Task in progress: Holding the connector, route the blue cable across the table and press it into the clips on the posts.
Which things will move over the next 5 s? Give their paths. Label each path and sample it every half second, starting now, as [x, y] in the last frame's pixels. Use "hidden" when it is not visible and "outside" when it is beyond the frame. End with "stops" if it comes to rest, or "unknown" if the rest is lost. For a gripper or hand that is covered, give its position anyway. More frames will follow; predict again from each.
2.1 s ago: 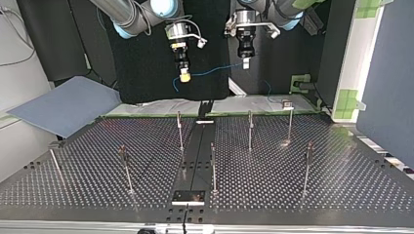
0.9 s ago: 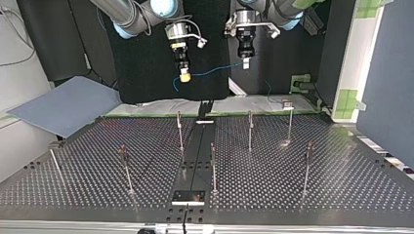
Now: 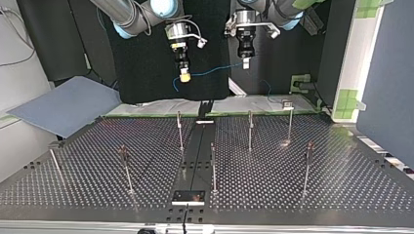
blue cable: [228, 67] [228, 67] [228, 67] [228, 67] [228, 67] [227, 63] [228, 60] [234, 66] [241, 73] [248, 79] [257, 83]
robot's left gripper: [244, 67] [244, 67] [244, 67] [244, 66] [244, 67] [243, 61] [241, 58] [240, 62] [250, 77] [268, 80] [282, 86]
robot's right gripper: [186, 77] [186, 77] [186, 77] [186, 77] [187, 77] [185, 76] [184, 72] [188, 74] [201, 85] [210, 93] [218, 99]

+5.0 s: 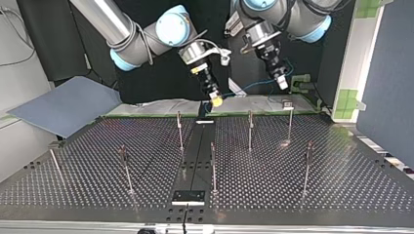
blue cable: [257, 83] [263, 96] [266, 104] [271, 114] [280, 119] [289, 123] [293, 129] [297, 135] [298, 139] [297, 141] [296, 142]
robot's left gripper: [282, 86] [297, 99] [306, 108] [316, 126] [332, 133] [337, 141] [341, 146] [336, 152] [337, 160] [338, 161] [335, 167]
robot's right gripper: [218, 99] [222, 108] [232, 113] [237, 120] [246, 124] [262, 131] [271, 136] [272, 137] [273, 143] [266, 147] [264, 151]

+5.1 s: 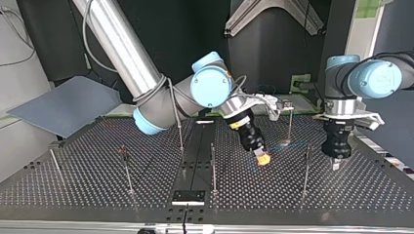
blue cable: [296, 143] [295, 146] [294, 149] [293, 152] [292, 153] [291, 154] [290, 155] [288, 156] stops
robot's left gripper: [335, 167] [334, 172] [338, 173] [339, 169] [326, 146] [315, 129] [307, 135] [290, 137] [282, 142] [280, 154] [280, 159]
robot's right gripper: [264, 153] [255, 160] [254, 158] [255, 159] [254, 162] [251, 162] [249, 164] [244, 166] stops

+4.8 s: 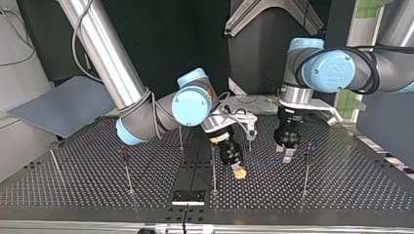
blue cable: [286, 157] [286, 158] [286, 158] [286, 158] [286, 158] [285, 152] [280, 138] [275, 124] [272, 116] stops
robot's left gripper: [282, 155] [280, 165] [280, 166] [283, 167] [286, 167] [283, 159] [279, 140] [275, 125] [271, 114] [264, 108] [263, 113]
robot's right gripper: [241, 167] [241, 168] [241, 167] [241, 167] [242, 167] [245, 162] [241, 147] [235, 133] [233, 121] [229, 116] [230, 120]

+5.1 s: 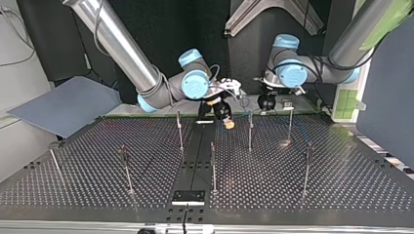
blue cable: [270, 114] [269, 118] [267, 123] [266, 127] [265, 131] [265, 129] [265, 126] [265, 124] [263, 124] stops
robot's left gripper: [262, 113] [260, 120] [261, 125] [267, 138] [271, 140] [275, 134] [277, 125] [269, 116] [259, 102] [257, 101] [243, 102]
robot's right gripper: [230, 120] [226, 122] [221, 124] [219, 133] [219, 134] [218, 134] [217, 128] [215, 129] [213, 130] [210, 132] [208, 133]

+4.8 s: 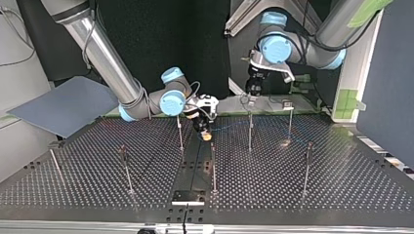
robot's left gripper: [249, 100] [232, 106] [229, 110] [232, 116] [233, 123] [231, 131] stops
robot's right gripper: [208, 133] [208, 133] [208, 133] [207, 134] [207, 134] [207, 134] [207, 134] [207, 134] [206, 135] [199, 138] [190, 138]

